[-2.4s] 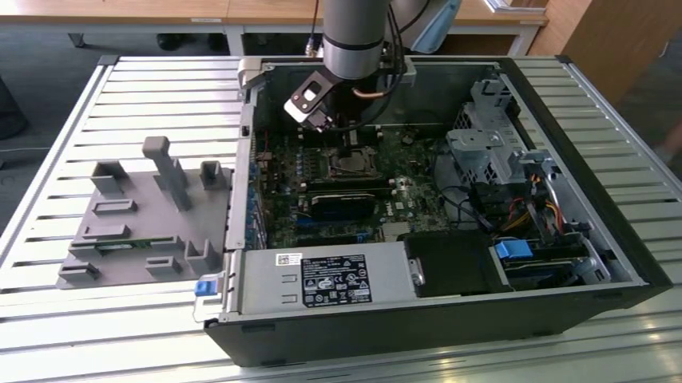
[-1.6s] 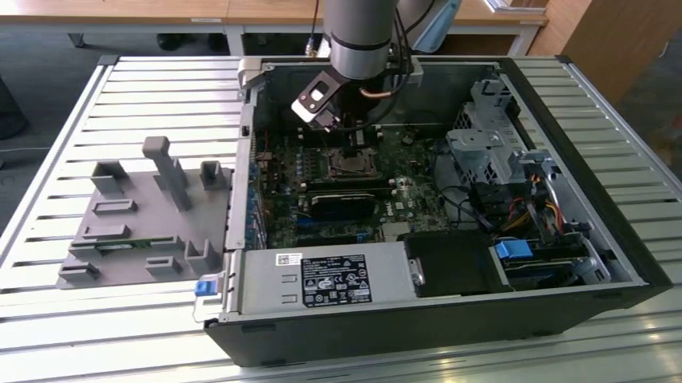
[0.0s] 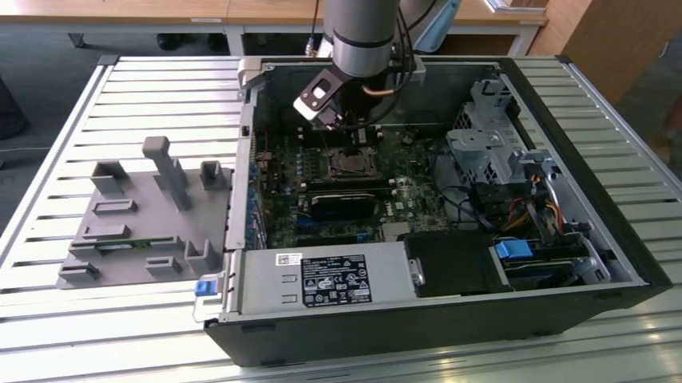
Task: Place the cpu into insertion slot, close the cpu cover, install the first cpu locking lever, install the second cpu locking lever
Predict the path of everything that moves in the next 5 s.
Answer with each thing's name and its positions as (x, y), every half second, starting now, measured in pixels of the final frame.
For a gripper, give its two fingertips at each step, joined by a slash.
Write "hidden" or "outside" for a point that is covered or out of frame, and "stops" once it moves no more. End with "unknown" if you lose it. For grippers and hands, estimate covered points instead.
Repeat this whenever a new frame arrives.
gripper: (351, 161)/(351, 161) (351, 159)/(351, 159) (352, 157)/(351, 157) (352, 154)/(352, 154) (352, 150)/(352, 150) (353, 145)/(353, 145) stops

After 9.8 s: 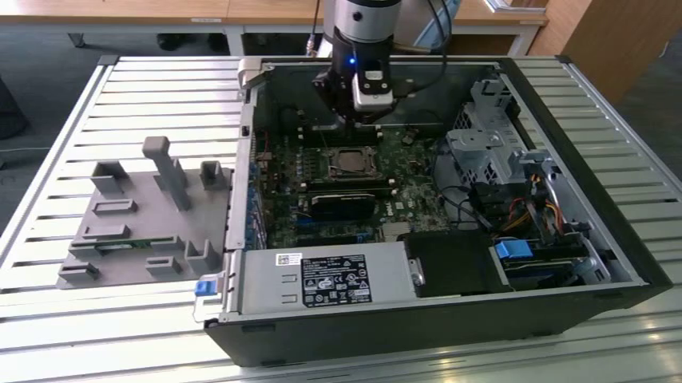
gripper: (349, 142)/(349, 142) (349, 142)/(349, 142) (350, 143)/(349, 142) (350, 143)/(350, 142) (350, 143)/(350, 142) (350, 142)/(350, 142) (349, 140)/(349, 140) (349, 140)/(348, 140) (342, 141)/(342, 141) (334, 142)/(334, 142) (331, 142)/(330, 142)

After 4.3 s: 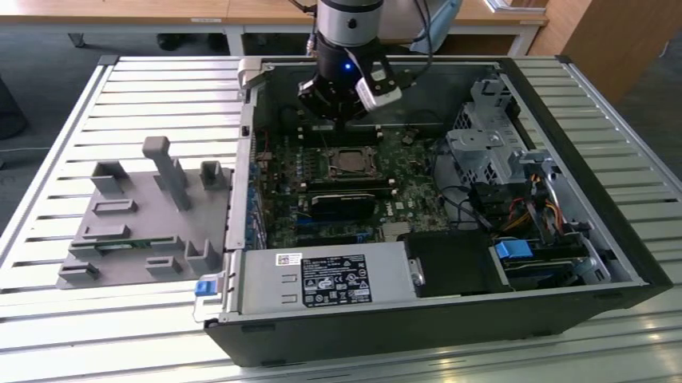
gripper: (338, 142)/(337, 142) (332, 142)/(332, 142) (329, 143)/(328, 143) (325, 143)/(325, 143) (321, 143)/(320, 143) (317, 142)/(317, 142) (315, 141)/(315, 141) (313, 140)/(313, 140) stops

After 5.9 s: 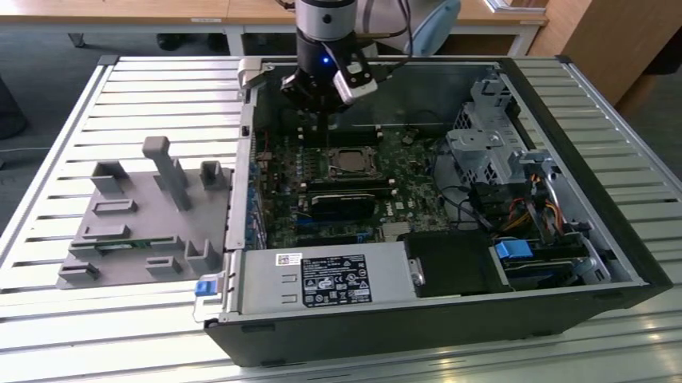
metal cpu locking lever: (327, 136) (331, 137) (334, 138) (337, 138) (341, 139) stops
gripper: (323, 135)/(322, 135) (334, 135)/(334, 135) (342, 135)/(341, 135) (342, 133)/(341, 133) (343, 135)/(343, 135) (344, 136)/(343, 136) (346, 137)/(346, 137) stops

